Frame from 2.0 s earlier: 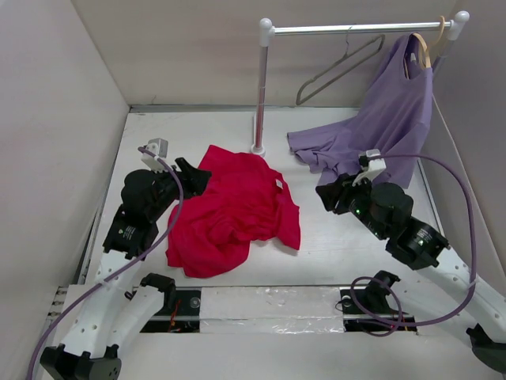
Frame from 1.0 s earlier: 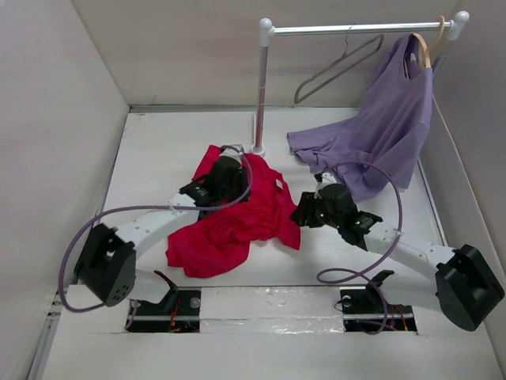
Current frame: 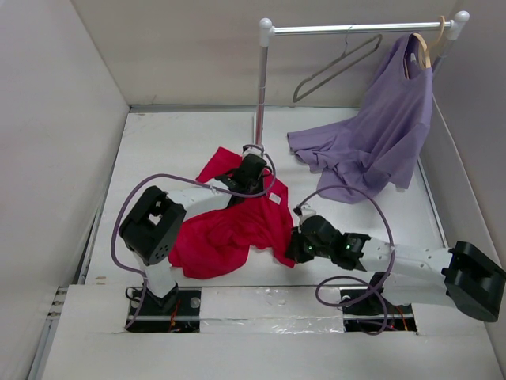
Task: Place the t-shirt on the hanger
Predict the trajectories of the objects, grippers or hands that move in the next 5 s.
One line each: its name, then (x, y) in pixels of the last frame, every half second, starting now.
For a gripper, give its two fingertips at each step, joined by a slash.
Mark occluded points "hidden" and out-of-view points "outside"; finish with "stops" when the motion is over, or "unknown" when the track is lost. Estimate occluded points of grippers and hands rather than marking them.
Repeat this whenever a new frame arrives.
red t-shirt: (231, 215) (235, 218) (239, 221) (238, 221) (237, 221) (239, 221) stops
robot's left gripper: (260, 189)/(262, 189) (268, 196)/(270, 196) (279, 188)/(286, 190) (276, 193)/(278, 193) (266, 191)/(268, 191) (282, 198)/(293, 202) (288, 199)/(294, 201) (287, 201)/(291, 203) (288, 199)/(294, 201) (288, 199)/(290, 200) (276, 191)/(279, 191)
robot's right gripper: (284, 255)/(284, 255) (294, 231)/(294, 231) (291, 213)/(299, 214) (287, 217)/(287, 217) (298, 211)/(298, 211) (309, 211)/(309, 211) (308, 212)/(308, 212) (308, 216)/(308, 216) (307, 218)/(307, 218) (307, 218)/(307, 218) (304, 199)/(304, 199)

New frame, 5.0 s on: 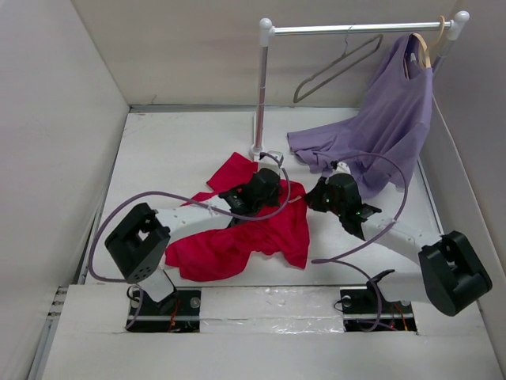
grey hanger: (340, 66) (342, 67) (342, 67) (340, 66) (340, 66) (342, 66) (343, 64) (346, 48) (346, 61) (330, 95) (301, 164)
robot's left gripper: (276, 191)/(278, 191) (273, 177)/(275, 177) (283, 188)/(285, 188) (287, 190)/(290, 190) (283, 197)/(285, 198) (284, 198)/(286, 198) (282, 200)/(284, 201) (282, 200)/(284, 201) (279, 195)/(281, 195) (270, 185)/(272, 185) (260, 172)/(262, 172)
robot's right gripper: (304, 197)/(304, 197) (316, 171)/(316, 171) (312, 174)/(324, 177) (327, 97)/(327, 97) (323, 65)/(335, 75) (318, 66)/(325, 77) (314, 66)/(318, 73) (318, 70)/(319, 72) (325, 86)/(326, 87) (317, 119)/(318, 120) (304, 214)/(304, 213)

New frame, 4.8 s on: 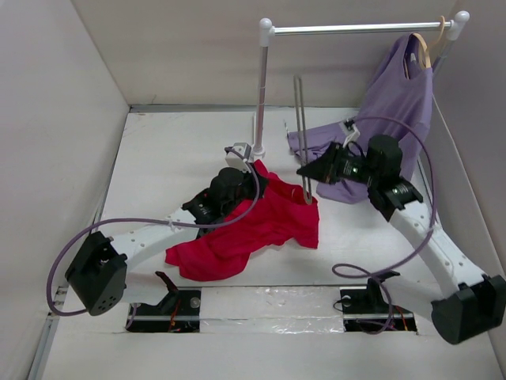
red t-shirt: (243, 223) (241, 223) (240, 222) (239, 222) (239, 222) (238, 222) (235, 219) (229, 207) (229, 193) (227, 193) (223, 195)
grey hanger: (301, 139) (300, 193) (298, 236) (297, 229) (295, 225) (289, 218) (274, 209) (268, 185) (268, 163) (258, 161) (250, 164)
robot's left gripper: (265, 179)/(267, 179) (259, 168)/(261, 168) (255, 163)/(257, 163) (254, 163)/(256, 163) (256, 167)/(258, 168) (261, 172)/(262, 172) (262, 175)/(264, 176) (263, 170)/(265, 171) (265, 161)/(266, 162) (263, 172)/(270, 175) (249, 181)/(255, 184)
robot's right gripper: (298, 170)/(298, 170) (307, 251)/(307, 250) (312, 267)/(312, 267) (310, 257)/(310, 257) (308, 256)/(308, 256) (301, 248)/(301, 248) (276, 238)/(276, 238) (282, 216)/(282, 216) (288, 191)/(287, 191) (278, 187)/(278, 187) (277, 185)/(277, 185)

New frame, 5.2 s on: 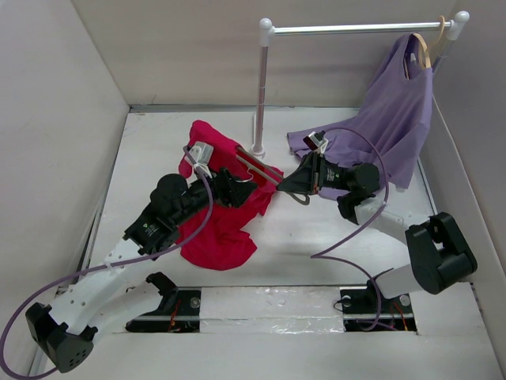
grey hanger: (249, 164) (260, 166) (260, 168) (254, 169) (251, 162) (249, 158) (247, 163) (241, 170) (236, 176) (235, 176) (229, 168)
robot's left gripper: (240, 177)/(256, 183) (222, 153)/(241, 154) (211, 139)/(229, 135) (235, 140)/(245, 137) (241, 142)/(243, 141) (247, 145)/(249, 145) (246, 150)/(248, 149) (237, 159)/(239, 158) (235, 162)/(237, 161) (236, 163)/(238, 163) (227, 147)/(230, 146)
robot's right gripper: (277, 185)/(277, 185) (285, 193)/(285, 193) (288, 193)/(288, 193) (281, 198)/(280, 198) (273, 194)/(273, 193) (270, 192)/(269, 192) (271, 197)/(269, 194) (288, 177)/(288, 177) (271, 175)/(275, 166) (259, 193)/(260, 185) (265, 213)/(265, 213)

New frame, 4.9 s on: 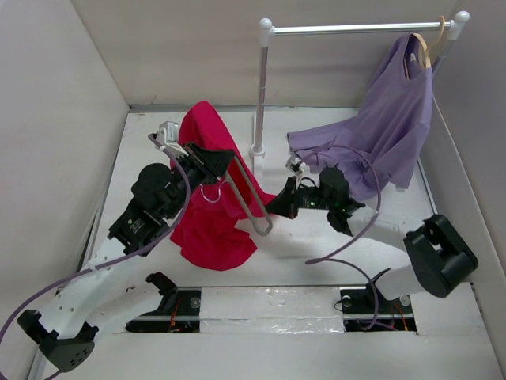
red t-shirt: (215, 189) (217, 186) (219, 189) (221, 194) (223, 199) (222, 206) (221, 212) stops
grey hanger: (229, 170) (226, 156) (223, 152) (226, 153) (233, 159) (229, 171) (225, 184) (224, 189) (224, 190) stops
robot's left gripper: (229, 150)/(231, 150) (224, 131)/(227, 131) (222, 118)/(225, 117) (224, 120)/(227, 119) (230, 118)/(233, 117) (225, 129)/(228, 127) (230, 156)/(232, 155) (230, 162)/(232, 161) (231, 163)/(233, 162) (232, 164)/(233, 163) (234, 167)/(236, 166)
robot's right gripper: (263, 209)/(263, 209) (270, 218)/(270, 218) (263, 239)/(263, 239) (255, 260)/(255, 260) (262, 258)/(262, 258) (248, 240)/(248, 240) (248, 223)/(249, 222) (226, 200)/(234, 197) (229, 192)/(229, 192) (241, 164)/(241, 164) (230, 173)/(239, 172)

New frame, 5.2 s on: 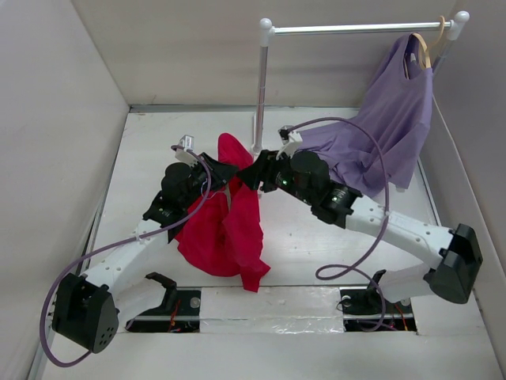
red t-shirt: (223, 216) (223, 217) (223, 217) (222, 218) (226, 219) (241, 211) (283, 177) (314, 147) (330, 125) (342, 110) (344, 113)
grey hanger: (228, 193) (228, 194) (229, 194) (234, 194) (243, 195) (264, 183) (318, 137) (356, 96) (374, 66) (385, 44) (387, 45)
robot's left gripper: (235, 167)/(237, 166) (236, 167)/(237, 166) (236, 167)/(237, 166) (236, 162)/(238, 161) (224, 153)/(236, 146) (206, 144)/(220, 136) (214, 136)/(216, 135) (210, 158)/(215, 158) (203, 166)/(209, 166) stops
robot's right gripper: (237, 173)/(247, 172) (231, 227)/(246, 219) (228, 220)/(238, 214) (244, 211)/(245, 210) (248, 215)/(250, 214) (265, 208)/(266, 208) (322, 150)/(323, 150) (354, 121)/(356, 121) (368, 91)/(369, 92) (382, 69)/(383, 69) (377, 77)/(378, 77)

